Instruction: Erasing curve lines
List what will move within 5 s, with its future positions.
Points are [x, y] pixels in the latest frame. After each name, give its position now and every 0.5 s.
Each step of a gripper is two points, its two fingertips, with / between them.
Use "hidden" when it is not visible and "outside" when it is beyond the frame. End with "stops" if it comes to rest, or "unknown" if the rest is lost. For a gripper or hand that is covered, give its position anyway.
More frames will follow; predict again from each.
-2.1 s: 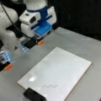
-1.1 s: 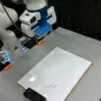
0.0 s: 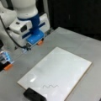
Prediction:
gripper: [30, 49]/[42, 41] [26, 57]/[38, 48] [22, 69]/[35, 59] [20, 76]/[33, 66] [20, 81]/[34, 70] [22, 85]/[35, 74] [22, 92]/[35, 79] [23, 95]/[35, 83] [24, 97]/[36, 85] [26, 99]/[37, 88] outside/[38, 90]

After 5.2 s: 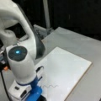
black whiteboard eraser: [35, 96] [35, 96] [35, 96] [35, 96] [35, 96] [35, 96] [35, 95] [33, 91] [34, 88] [38, 87] [39, 84]
gripper: outside/[39, 91] outside/[39, 92] outside/[40, 93] outside/[40, 93] outside/[40, 93] outside/[39, 95] outside/[39, 95] [29, 96]/[35, 88] [29, 92]/[37, 85] [33, 87]/[42, 82] [34, 84]/[44, 80]

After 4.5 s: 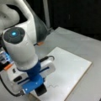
black whiteboard eraser: [38, 87] [39, 84] [37, 83] [36, 85] [35, 86] [36, 86] [37, 88] [38, 88] [40, 88] [43, 87] [46, 86]
gripper: [33, 87]/[42, 82] [34, 84]/[44, 80] [32, 82]/[42, 79] [30, 83]/[39, 81] [32, 85]/[40, 83] [33, 86]/[41, 82] [33, 87]/[41, 84] [35, 88]/[43, 85] [37, 88]/[44, 85] [40, 87]/[48, 84] [43, 86]/[51, 82]

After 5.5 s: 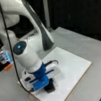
black whiteboard eraser: [48, 85] [50, 85] [52, 85] [55, 85] [58, 84] [61, 82] [61, 82] [57, 82] [49, 80] [42, 82] [35, 85]
gripper: [45, 85]/[52, 81] [47, 85]/[54, 81] [49, 86]/[56, 82] [52, 85]/[59, 81] [55, 85]/[62, 80] [57, 83]/[64, 79] [58, 82]/[66, 78] [54, 84]/[62, 81] [45, 80]/[53, 77] [38, 83]/[46, 78] [29, 88]/[37, 82]

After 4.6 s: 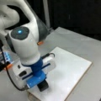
black whiteboard eraser: [40, 83] [33, 86] [33, 87] [33, 90] [33, 92] [33, 94] [33, 95] [34, 96] [35, 96] stops
gripper: [36, 84]/[44, 79] [29, 89]/[36, 82] [29, 92]/[36, 85] [30, 96]/[36, 88] [30, 99]/[36, 91] [31, 99]/[37, 92] outside/[37, 94] outside/[37, 95] outside/[40, 94] outside/[41, 93] outside/[38, 91]

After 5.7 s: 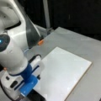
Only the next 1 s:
gripper: [26, 92]/[38, 80] [30, 81]/[42, 70] [36, 69]/[47, 60]

